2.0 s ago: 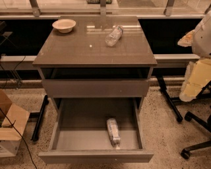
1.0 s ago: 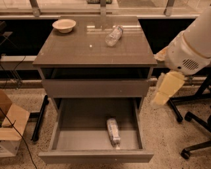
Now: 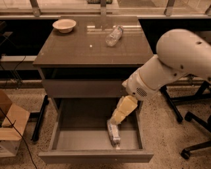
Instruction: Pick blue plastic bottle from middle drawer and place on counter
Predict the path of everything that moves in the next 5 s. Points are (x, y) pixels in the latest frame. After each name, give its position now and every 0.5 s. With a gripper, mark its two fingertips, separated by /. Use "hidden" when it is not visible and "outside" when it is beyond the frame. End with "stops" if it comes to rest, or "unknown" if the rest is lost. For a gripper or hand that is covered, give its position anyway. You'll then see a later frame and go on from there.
robot gripper with yellow fingers: (114, 123)/(113, 119) (112, 124)/(111, 120) (107, 126)/(106, 122) (108, 127)/(107, 123) (109, 128)/(108, 124) (110, 128)/(109, 125) (112, 127)/(111, 124) (112, 129)/(111, 125) (109, 129)/(109, 126) (107, 130)/(107, 127) (105, 130)/(105, 127)

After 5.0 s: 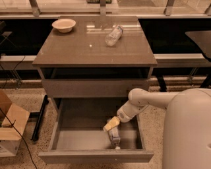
blue-labelled plastic bottle: (113, 133) (113, 133) (114, 133) (114, 133) (114, 133) (112, 128) (109, 124) (109, 110) (113, 90) stops
robot gripper with yellow fingers: (105, 130)/(105, 127) (104, 131)/(105, 129) (105, 132)/(105, 129) (107, 132)/(107, 129) (109, 133)/(108, 129) (106, 129)/(106, 124) (104, 124)/(104, 120) (105, 113)/(105, 105) (111, 98)/(109, 82) (111, 97)/(110, 81) (109, 96)/(108, 81)

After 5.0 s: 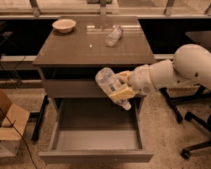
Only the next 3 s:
blue-labelled plastic bottle: (112, 88) (123, 68) (134, 49) (132, 36) (120, 28) (112, 38) (105, 48)
robot gripper with yellow fingers: (109, 96)/(108, 81) (121, 77)/(118, 62) (132, 57)/(128, 44) (130, 44)/(125, 31) (120, 36)/(114, 25) (116, 42)/(109, 28) (111, 48)/(104, 30)

